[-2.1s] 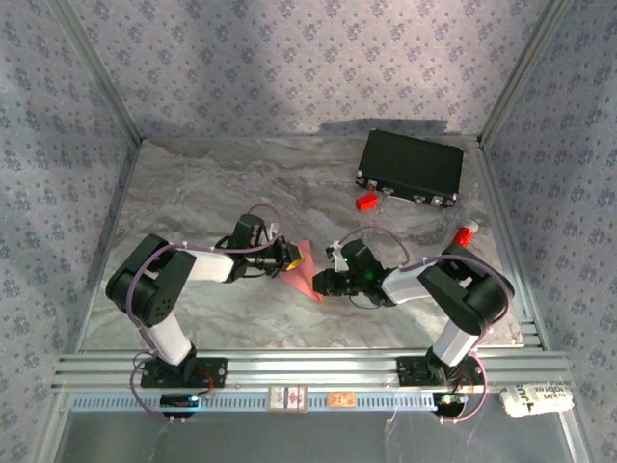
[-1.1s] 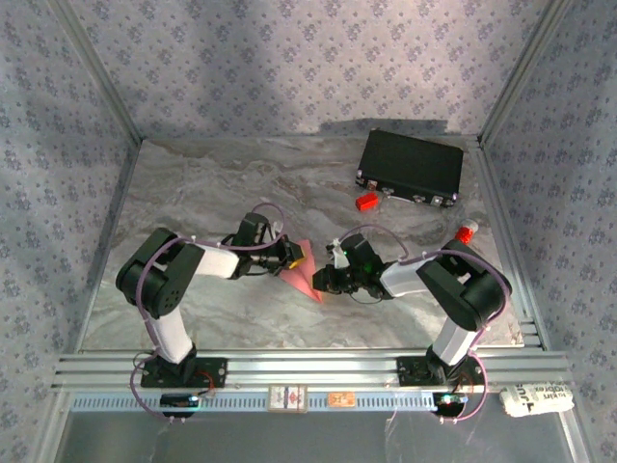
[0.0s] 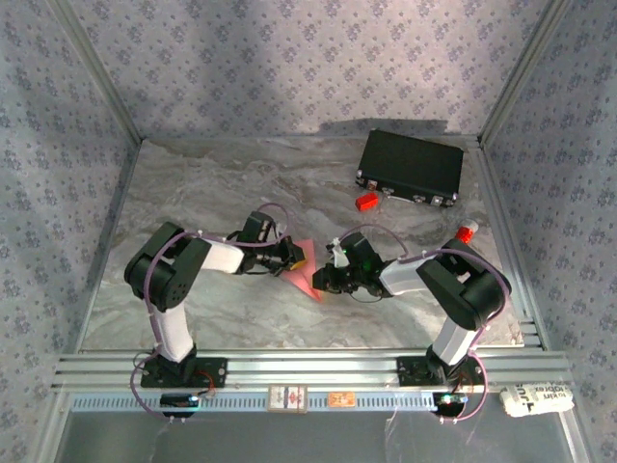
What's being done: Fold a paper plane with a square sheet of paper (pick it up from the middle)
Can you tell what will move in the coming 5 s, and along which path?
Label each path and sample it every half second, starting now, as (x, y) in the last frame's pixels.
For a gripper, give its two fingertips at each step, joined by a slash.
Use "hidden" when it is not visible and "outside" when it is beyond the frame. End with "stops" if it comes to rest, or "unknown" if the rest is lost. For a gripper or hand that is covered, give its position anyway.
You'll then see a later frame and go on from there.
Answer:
robot's right gripper: (311, 285)/(313, 285) (312, 286)/(315, 287) (314, 290)/(316, 291) (315, 293)/(316, 293) (317, 298)/(318, 298) (317, 300)/(319, 301) (318, 303)/(319, 304) (319, 306)/(321, 306) (324, 309)/(326, 309) (306, 280)/(306, 280) (309, 297)/(310, 297)

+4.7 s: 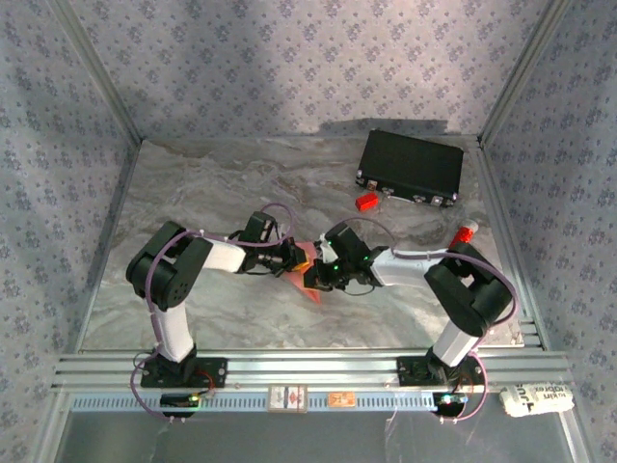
robot's left gripper: (308, 262)/(308, 262) (308, 262)/(308, 262) (308, 263)/(308, 263) (308, 263)/(308, 263) (308, 263)/(308, 263) (308, 264)/(308, 263) (307, 262)/(308, 262) (313, 277)/(313, 277) (312, 278)/(312, 278) (311, 275)/(311, 275) (307, 267)/(307, 267)
robot's right gripper: (303, 285)/(303, 285) (310, 299)/(311, 299) (315, 305)/(315, 305) (321, 310)/(322, 310) (304, 278)/(304, 278) (312, 293)/(313, 293) stops

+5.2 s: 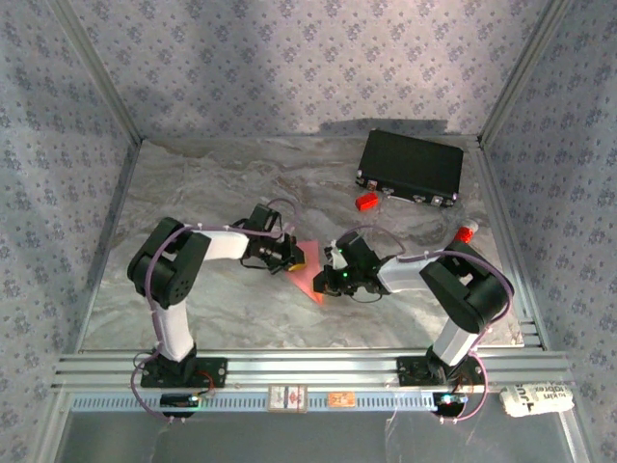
robot's left gripper: (305, 264)/(305, 264) (300, 255)/(300, 255) (290, 244)/(290, 244) (283, 235)/(283, 235) (310, 266)/(310, 266) stops
robot's right gripper: (314, 290)/(314, 290) (314, 291)/(314, 291) (316, 292)/(316, 292) (318, 296)/(318, 296) (319, 296)/(320, 296) (327, 289)/(327, 289) (310, 281)/(310, 281) (317, 295)/(318, 295) (325, 302)/(325, 302) (322, 302)/(322, 303) (336, 310)/(337, 310)

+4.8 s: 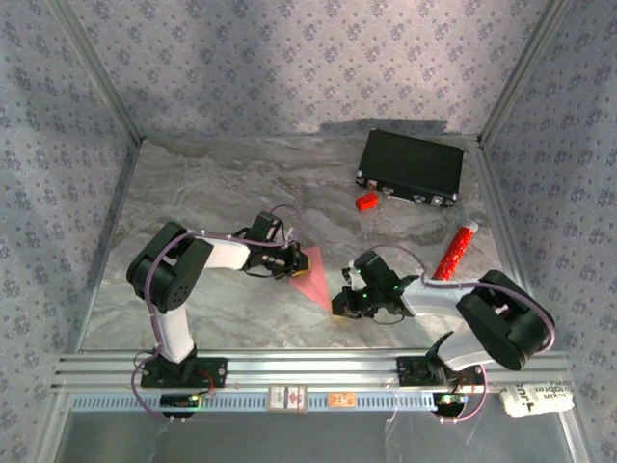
pink folded paper: (309, 275) (309, 275) (308, 275) (307, 274) (305, 273) (304, 272) (304, 271) (304, 271) (304, 271) (304, 272) (316, 262)
robot's left gripper: (309, 269)/(309, 269) (308, 268)/(308, 268) (308, 268)/(308, 268) (306, 267)/(306, 267) (304, 266)/(304, 266) (304, 266)/(304, 266) (303, 266)/(303, 266) (303, 266)/(303, 266) (303, 266)/(303, 266) (303, 266)/(303, 266) (299, 251)/(306, 246)
robot's right gripper: (331, 312)/(331, 312) (328, 273)/(330, 274) (314, 286)/(316, 286) (328, 299)/(331, 299) (328, 307)/(337, 311) (321, 301)/(328, 305) (324, 303)/(331, 307) (322, 303)/(329, 306) (320, 296)/(326, 299) (321, 296)/(322, 297) (329, 288)/(330, 288)

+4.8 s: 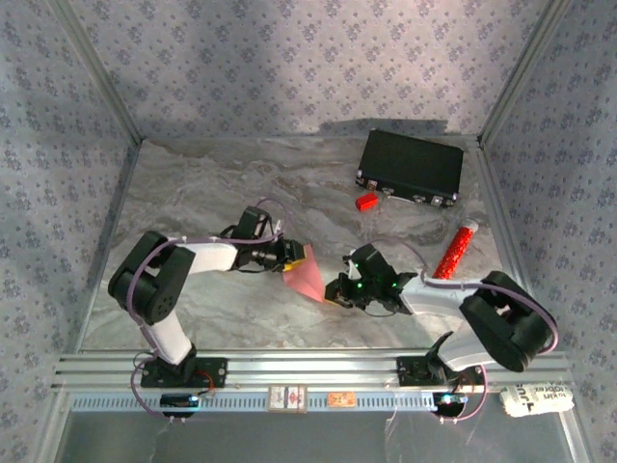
pink folded paper: (305, 273) (334, 245) (352, 238) (329, 268) (330, 269) (328, 269) (322, 270) stops
robot's left gripper: (300, 262)/(306, 258) (289, 245)/(297, 240) (266, 243)/(274, 237) (252, 248)/(260, 241) (268, 251)/(271, 248) (280, 257)/(283, 254) (286, 256)/(288, 254) (291, 251)/(292, 249) (312, 251)/(313, 250) (311, 259)/(311, 259) (309, 262)/(309, 262)
robot's right gripper: (324, 296)/(324, 297) (346, 267)/(346, 267) (369, 261)/(369, 260) (326, 291)/(332, 286) (335, 281)/(339, 281) (327, 282)/(328, 282) (314, 280)/(317, 282) (314, 270)/(317, 273) (343, 269)/(346, 271) (338, 265)/(343, 268) (334, 269)/(342, 275)

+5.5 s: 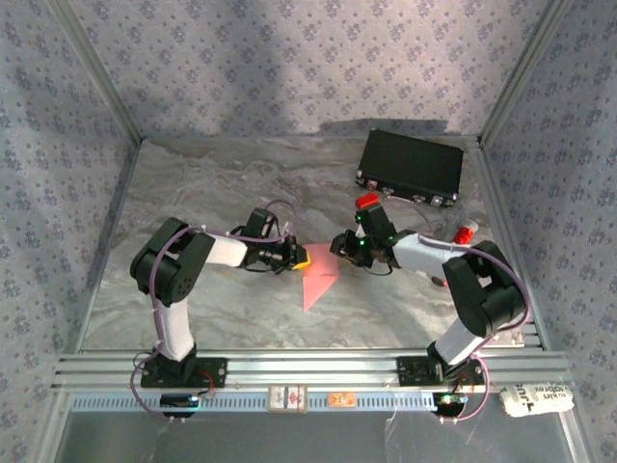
robot's left gripper: (309, 262)/(309, 262) (309, 262)/(309, 262) (309, 262)/(309, 262) (308, 262)/(308, 262) (308, 262)/(308, 262) (308, 262)/(308, 262) (307, 263)/(307, 263) (300, 256)/(308, 254) (304, 287)/(316, 296) (301, 280)/(311, 290) (301, 281)/(307, 288)
robot's right gripper: (332, 250)/(341, 255) (332, 253)/(338, 256) (327, 257)/(335, 261) (327, 262)/(335, 268) (324, 259)/(330, 265) (327, 262)/(330, 265) (325, 262)/(327, 263) (329, 256)/(329, 257) stops

